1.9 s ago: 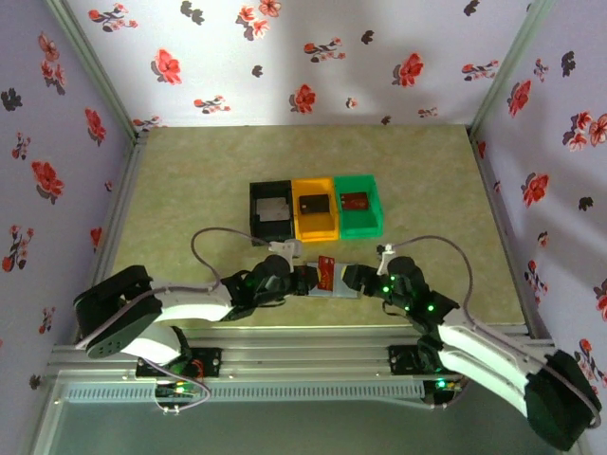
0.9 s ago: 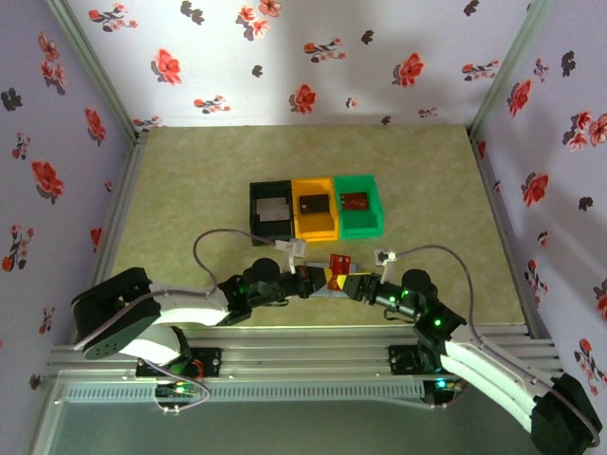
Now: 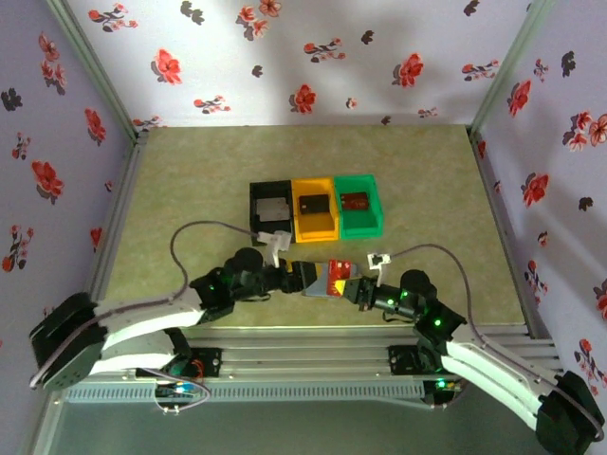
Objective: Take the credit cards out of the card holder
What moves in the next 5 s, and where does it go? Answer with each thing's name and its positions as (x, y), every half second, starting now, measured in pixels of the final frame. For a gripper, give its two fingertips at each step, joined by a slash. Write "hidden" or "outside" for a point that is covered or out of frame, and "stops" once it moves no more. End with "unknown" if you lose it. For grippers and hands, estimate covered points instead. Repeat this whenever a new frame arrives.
red credit card: (339, 278) (317, 295) (312, 304) (311, 300) (310, 297) (307, 285) (302, 272) (300, 262) (303, 260) (310, 262) (315, 263)
robot's left gripper: (308, 264)/(321, 265) (304, 272)/(321, 281) (305, 286)/(309, 288) (309, 291)/(309, 291) (305, 283)/(305, 283) (296, 265)/(296, 265) (290, 254)/(290, 254) (286, 252)/(286, 252) (290, 252)/(290, 251) (299, 255)/(300, 255) (301, 255)/(302, 255)
robot's right gripper: (337, 283)/(337, 283) (317, 300)/(318, 300) (312, 310)/(313, 310) (314, 312)/(314, 310) (316, 309)/(322, 299) (332, 295)/(344, 280) (340, 279)/(360, 271) (340, 272)/(356, 271) (340, 267)/(349, 268) (328, 268)/(335, 269) (326, 266)/(331, 266)

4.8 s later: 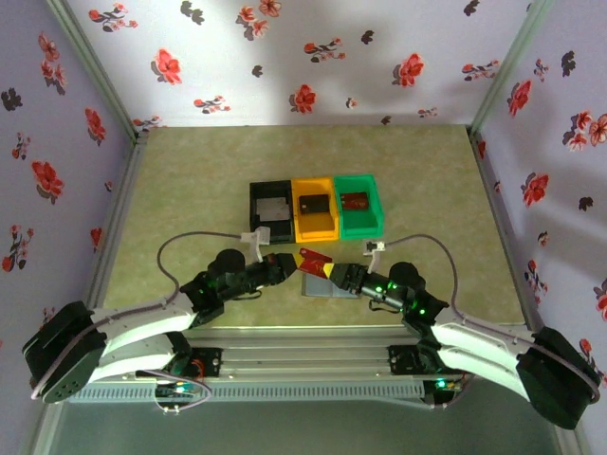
red credit card: (315, 264) (315, 263) (316, 262) (322, 260) (331, 258) (341, 255) (356, 251) (373, 234) (364, 217) (356, 204) (355, 206)
robot's left gripper: (301, 256)/(301, 256) (302, 254)/(303, 254) (302, 254)/(302, 254) (298, 257)/(303, 255) (261, 237)/(278, 230) (218, 223)/(249, 216) (205, 234)/(240, 232) stops
robot's right gripper: (326, 266)/(332, 266) (326, 266)/(329, 266) (327, 266)/(328, 266) (328, 266)/(328, 266) (336, 266)/(337, 266) (348, 262)/(348, 262) (363, 256)/(363, 256) (379, 236)/(380, 236) (368, 223)/(369, 223) (359, 205)/(360, 205) (356, 208)/(356, 208)

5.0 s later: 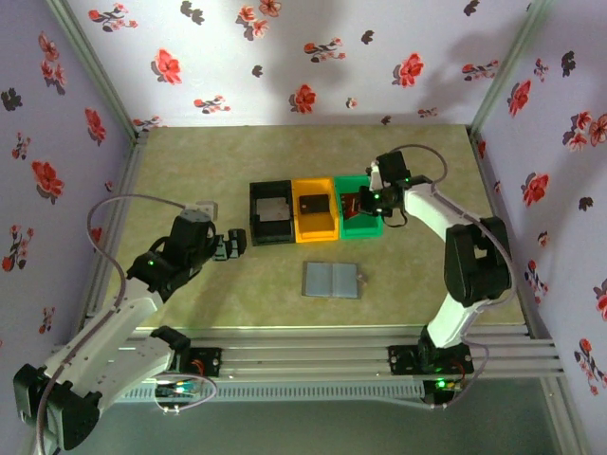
robot's left gripper: (201, 233)/(236, 231) (201, 233)/(236, 231) (201, 233)/(236, 231) (201, 233)/(236, 231) (201, 233)/(236, 231) (201, 233)/(236, 231) (200, 233)/(235, 231) (187, 233)/(224, 231) (174, 235)/(212, 231) (161, 235)/(198, 227) (151, 232)/(186, 222)
robot's right gripper: (356, 208)/(356, 208) (354, 206)/(354, 206) (354, 204)/(354, 205) (353, 204)/(356, 204) (352, 203)/(358, 204) (352, 197)/(363, 200) (354, 178)/(380, 182) (374, 185)/(407, 188) (406, 205)/(441, 214) (420, 213)/(453, 225) (415, 212)/(448, 220)

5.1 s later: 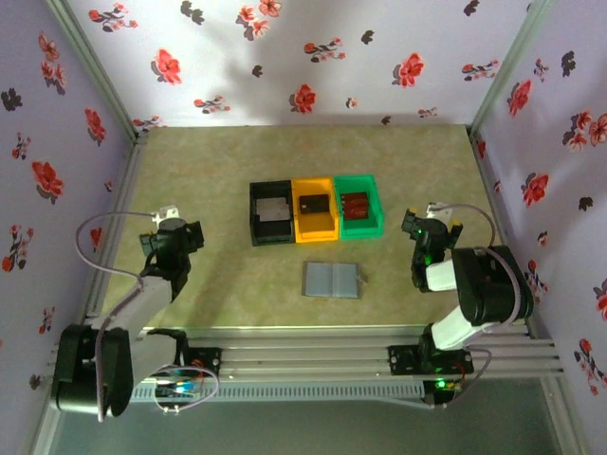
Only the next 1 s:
robot's left gripper: (151, 232)/(186, 222) (145, 225)/(177, 212) (165, 215)/(197, 210)

